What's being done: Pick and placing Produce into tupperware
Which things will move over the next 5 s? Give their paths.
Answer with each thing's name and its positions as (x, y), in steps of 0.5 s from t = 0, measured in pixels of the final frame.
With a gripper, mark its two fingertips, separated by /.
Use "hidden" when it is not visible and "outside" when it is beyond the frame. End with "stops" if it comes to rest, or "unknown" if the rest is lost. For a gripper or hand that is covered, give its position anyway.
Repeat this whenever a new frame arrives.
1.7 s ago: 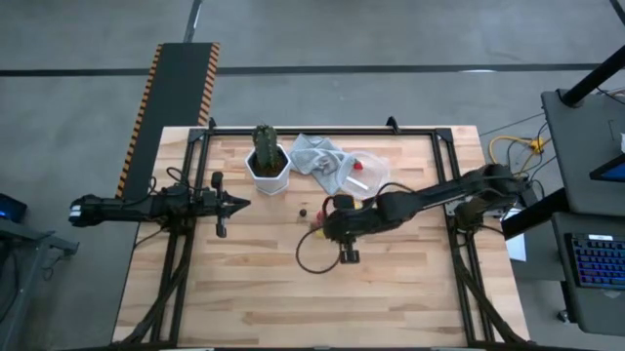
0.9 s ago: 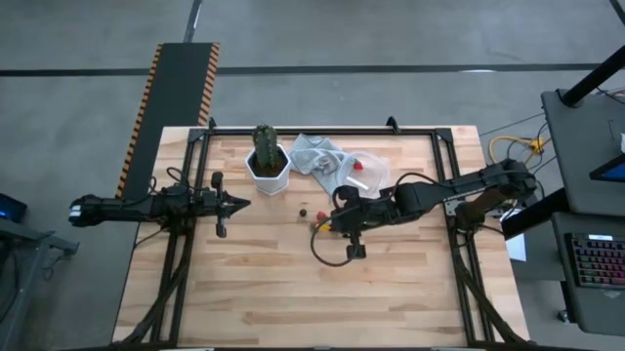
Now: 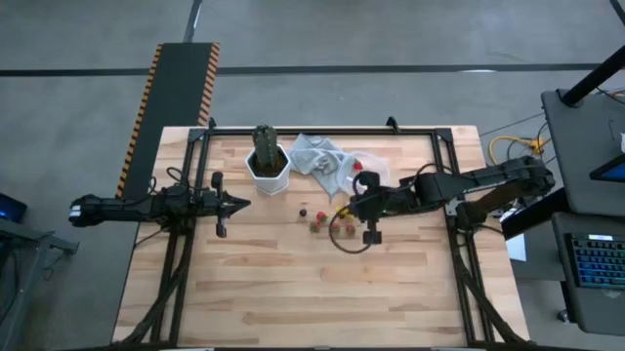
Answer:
small yellow-orange pepper: (343, 212) (353, 187) (361, 166) (366, 158) stops
robot's right gripper: (348, 210)/(348, 210) (360, 185)/(360, 185) (365, 168)/(365, 168) (369, 163)/(369, 163) stops

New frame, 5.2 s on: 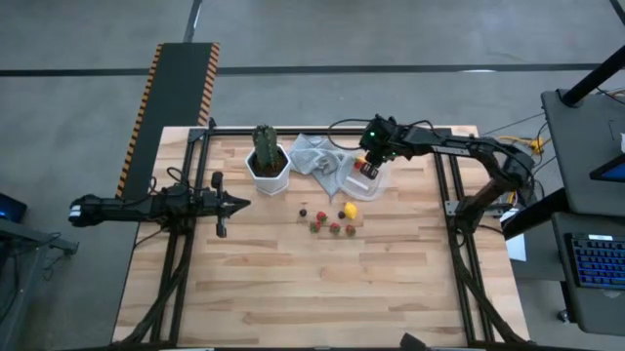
robot's right gripper: (366, 158)/(368, 155) (359, 160)/(360, 157) (363, 186)/(363, 182) (358, 208)/(357, 204) (356, 222)/(355, 218) (352, 226)/(353, 224) (357, 234)/(360, 229) (352, 238)/(357, 231) stops

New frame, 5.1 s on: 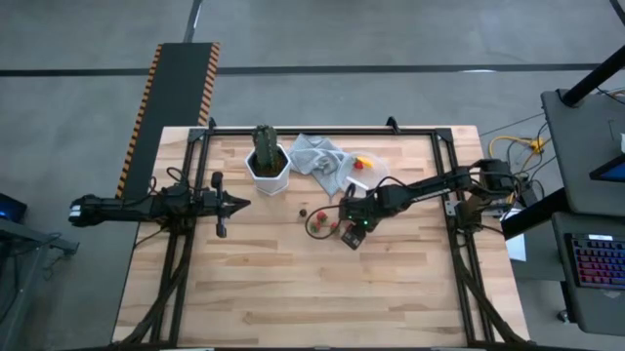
red strawberry: (350, 230) (350, 230) (350, 230) (349, 230) (348, 230) (342, 223) (337, 215) (333, 203) (333, 192) (336, 181) (339, 171)
robot's right gripper: (352, 235)/(356, 230) (353, 235)/(356, 230) (354, 234)/(356, 231) (355, 234)/(355, 234) (355, 235)/(355, 235) (354, 234)/(354, 234) (344, 217)/(344, 217) (339, 199)/(339, 199) (339, 201)/(339, 201) (339, 201)/(339, 201) (341, 184)/(341, 184)

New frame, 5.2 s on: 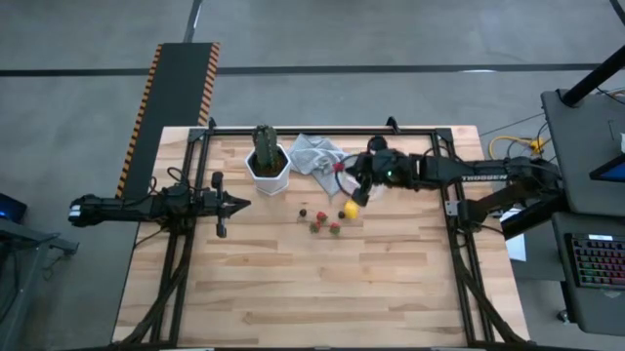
red strawberry: (340, 167) (355, 145) (356, 152) (355, 162) (354, 168) stops
robot's right gripper: (346, 170)/(346, 170) (360, 151)/(361, 151) (364, 156)/(364, 156) (362, 166)/(362, 166) (359, 171)/(359, 170) (358, 171)/(358, 171) (357, 171)/(358, 171) (357, 171)/(357, 171) (357, 171)/(357, 171) (356, 173)/(357, 171) (355, 168)/(357, 164)

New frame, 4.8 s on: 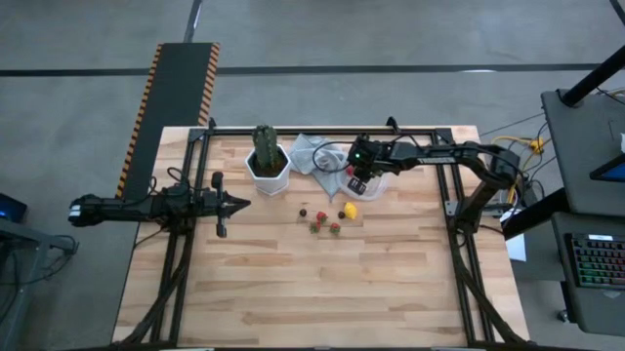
robot's right gripper: (356, 173)/(358, 170) (351, 161)/(353, 157) (358, 192)/(357, 185) (356, 212)/(354, 206) (354, 218)/(352, 207) (349, 223)/(348, 205) (349, 223)/(347, 209) (348, 222)/(347, 209) (348, 222)/(347, 209) (347, 215)/(349, 203) (348, 214)/(355, 200)

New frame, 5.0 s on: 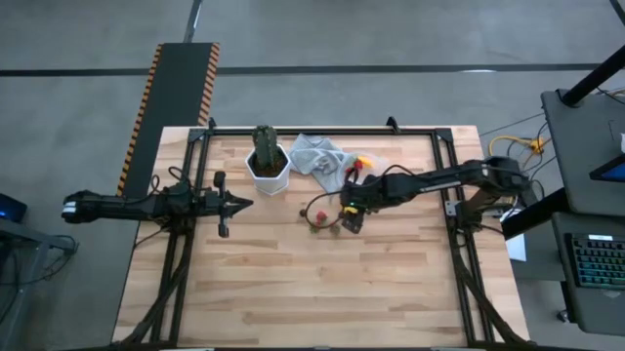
yellow lemon: (351, 210) (351, 210) (351, 210) (351, 210) (351, 210) hidden hidden hidden hidden (331, 193) (339, 180)
robot's right gripper: (348, 214)/(355, 200) (342, 211)/(352, 199) (344, 212)/(355, 201) (348, 215)/(359, 204) (348, 217)/(359, 205) (347, 216)/(355, 205) (349, 218)/(356, 209) (350, 217)/(356, 209) (342, 213)/(347, 204) (323, 207)/(324, 195) (335, 189)/(339, 179)

